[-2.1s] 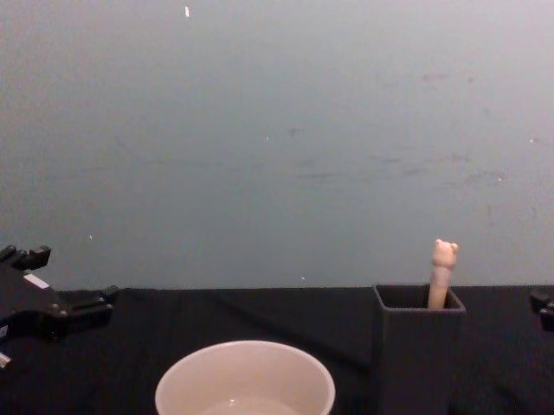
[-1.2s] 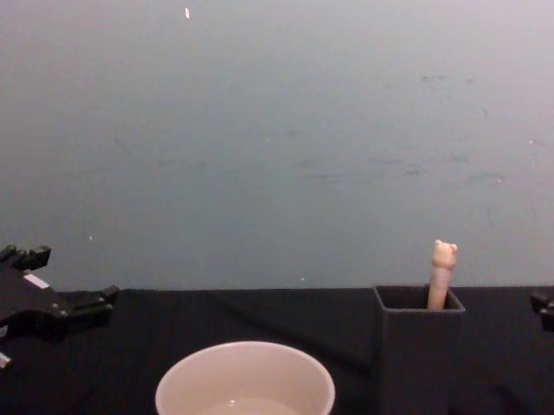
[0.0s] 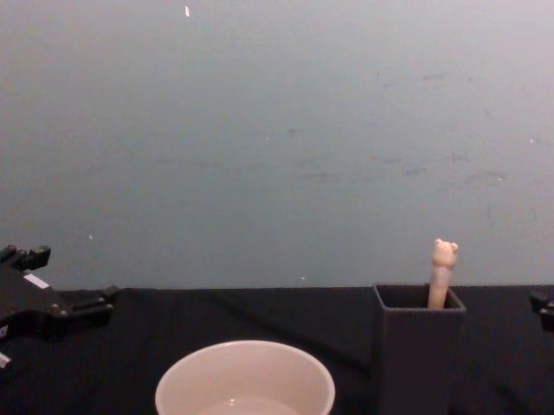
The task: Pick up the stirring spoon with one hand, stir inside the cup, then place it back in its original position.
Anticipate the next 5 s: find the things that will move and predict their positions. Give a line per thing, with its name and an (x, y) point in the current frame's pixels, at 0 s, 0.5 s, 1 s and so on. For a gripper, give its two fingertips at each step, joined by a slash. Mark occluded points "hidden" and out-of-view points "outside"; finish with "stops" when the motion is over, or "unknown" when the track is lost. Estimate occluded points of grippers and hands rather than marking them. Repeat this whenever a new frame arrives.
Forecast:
metal spoon with pink bear handle: (432, 330) (432, 330) (432, 330) (432, 330) (432, 330) (432, 330) (432, 330) (433, 330) (433, 304) (433, 261) (432, 218)
robot's right gripper: (541, 301)/outside (541, 301)/outside (537, 297)/outside (509, 284)/outside (446, 281)/(497, 262) (406, 272)/(458, 256) (406, 270)/(457, 254) (416, 266)/(446, 257) (426, 263)/(438, 260) (420, 246)/(432, 241) (428, 159)/(439, 155)

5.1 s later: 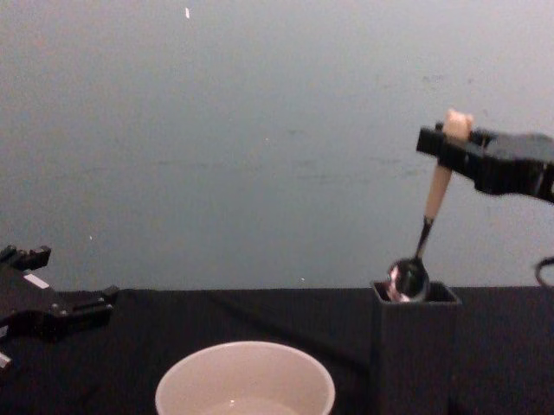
metal spoon with pink bear handle: (432, 209) (371, 235) (309, 260) (266, 297) (263, 329) (280, 329) (261, 351) (266, 340) (271, 330) (274, 333) (270, 351)
robot's right gripper: (427, 138)/(438, 135) (368, 114)/(379, 110) (285, 158)/(295, 150) (237, 233)/(248, 222) (226, 270)/(237, 259) (252, 265)/(262, 254) (229, 285)/(241, 272) (200, 269)/(212, 258) (227, 252)/(239, 243) (257, 266)/(268, 255) (237, 287)/(249, 275)

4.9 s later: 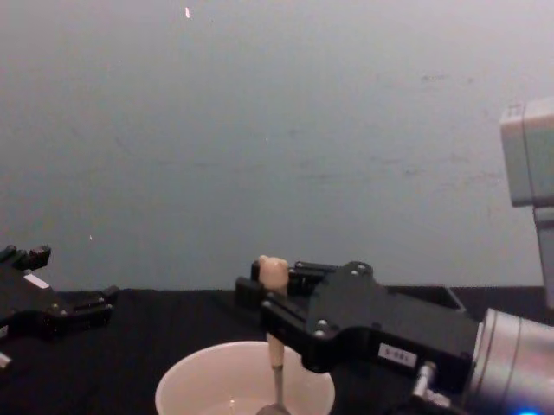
metal spoon with pink bear handle: (276, 353) (244, 344) (265, 323) (291, 329) (287, 330) (275, 328) (263, 326) (255, 335) (248, 346) (241, 357) (249, 336)
robot's right gripper: (246, 287)/(258, 275) (212, 279)/(226, 269) (239, 252)/(252, 245) (267, 255)/(279, 248) (255, 288)/(268, 279) (215, 287)/(229, 278) (236, 258)/(249, 251) (251, 260)/(264, 254) (273, 273)/(285, 265) (220, 295)/(234, 285) (211, 260)/(225, 252)

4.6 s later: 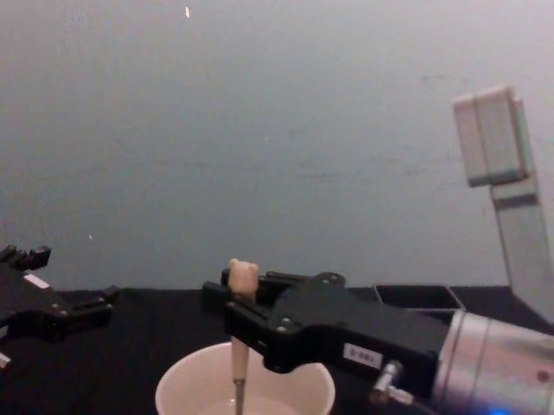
metal spoon with pink bear handle: (240, 360) (251, 330) (262, 314) (292, 267) (362, 181) (422, 166) (439, 208) (423, 268) (422, 298) (419, 316) (420, 324)
robot's right gripper: (211, 292)/(225, 283) (220, 254)/(234, 247) (245, 257)/(258, 249) (266, 199)/(279, 192) (358, 87)/(370, 82) (429, 90)/(439, 85) (425, 140)/(436, 134) (407, 202)/(418, 197) (406, 232)/(417, 228) (405, 252)/(416, 248) (406, 260)/(417, 256)

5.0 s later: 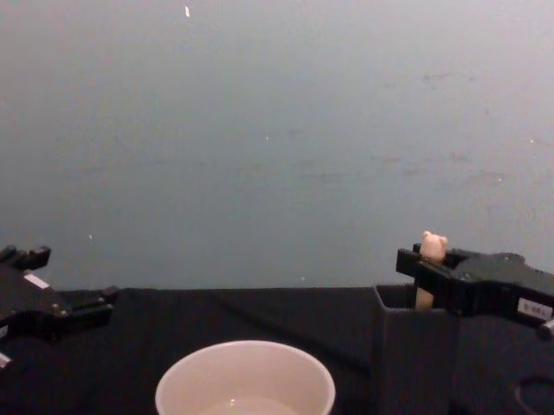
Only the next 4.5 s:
robot's right gripper: (406, 260)/(417, 256) (399, 259)/(420, 252) (386, 263)/(431, 248) (393, 219)/(447, 205) (487, 196)/(552, 188) (469, 306)/(533, 289) stops

